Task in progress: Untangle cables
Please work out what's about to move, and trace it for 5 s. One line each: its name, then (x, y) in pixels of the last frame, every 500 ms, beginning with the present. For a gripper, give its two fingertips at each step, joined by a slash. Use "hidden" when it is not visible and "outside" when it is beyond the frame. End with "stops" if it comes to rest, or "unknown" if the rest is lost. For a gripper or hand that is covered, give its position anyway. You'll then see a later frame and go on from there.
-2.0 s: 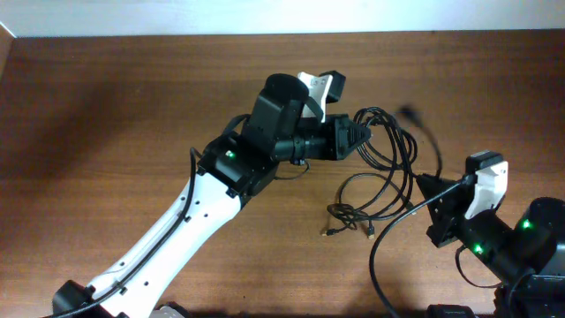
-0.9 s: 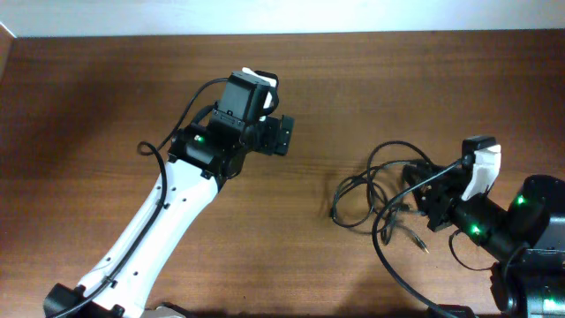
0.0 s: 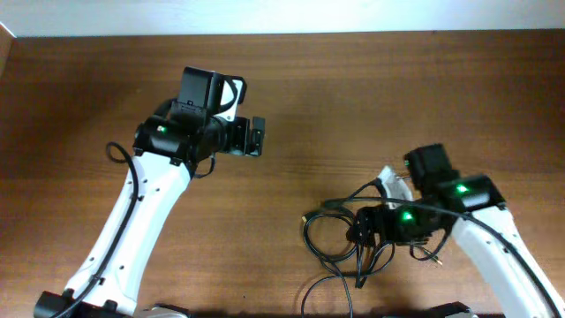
long black cable: (346, 256) (331, 203) (353, 169) (358, 163) stops
thin black cable: (355, 244) (349, 181) (361, 130) (378, 126) (387, 127) (388, 127) (388, 127) (388, 127) (388, 127) (413, 89) (443, 41)
black cable: (371, 243) (371, 159) (369, 60) (367, 72) (340, 90) hidden hidden hidden hidden hidden hidden
robot's right gripper: (349, 235)/(382, 234) (365, 112)/(366, 112) outside (406, 35)/(406, 36) (366, 56)/(366, 56) (537, 3)/(537, 3) outside outside (397, 73)/(434, 81) (397, 89)/(424, 94) (417, 68)/(418, 68)

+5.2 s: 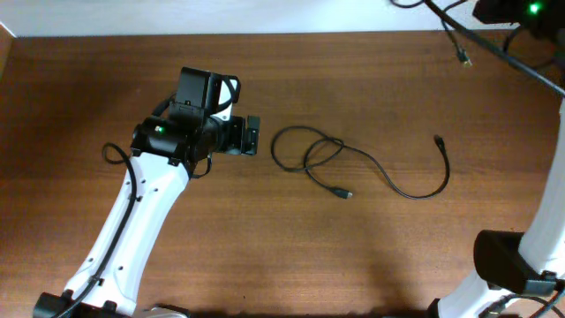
long black cable: (358, 163) (358, 163) (358, 163) (358, 163) (358, 163) (381, 156) (421, 144) (460, 133) (469, 134) stops
thin black cable: (455, 22) (490, 60) (526, 99) (547, 122) stops
robot's right gripper: outside outside outside (552, 72)/outside (377, 136)/(414, 135) (335, 162)/(355, 160) (342, 137)/(342, 137) (468, 76)/(468, 76) (488, 75)/(524, 96) (363, 98)/(415, 96) (363, 98)/(415, 96)

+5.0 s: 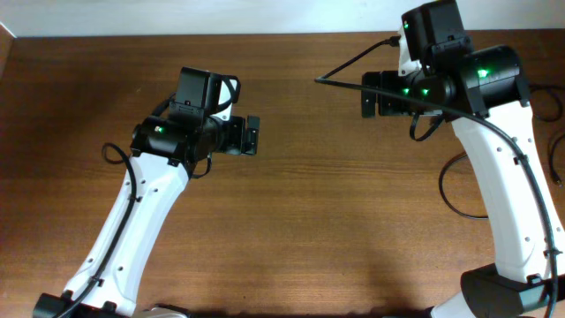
robot's left gripper: (211, 127)/(256, 132) (213, 120)/(258, 125) (204, 138)/(250, 152) (186, 182)/(231, 192) (173, 192)/(218, 196) (167, 193)/(212, 194) stops
robot's right gripper: (363, 98)/(415, 96) (363, 98)/(415, 96) (364, 98)/(416, 96) (364, 98)/(416, 96) (364, 98)/(416, 96) (364, 98)/(416, 96) (364, 98)/(416, 96) (369, 45)/(424, 45) (371, 54)/(421, 61) (407, 154)/(447, 164) (419, 183)/(460, 192)

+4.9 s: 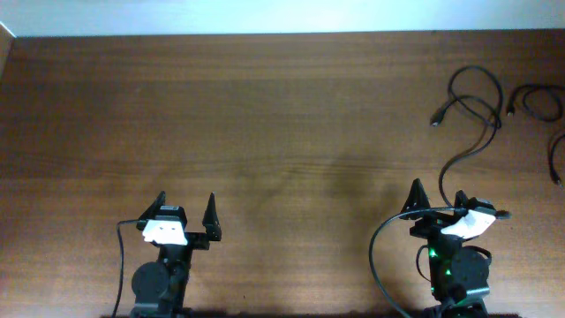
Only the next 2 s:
robot's right gripper: (417, 179)/(456, 190) (398, 193)/(445, 188) stops

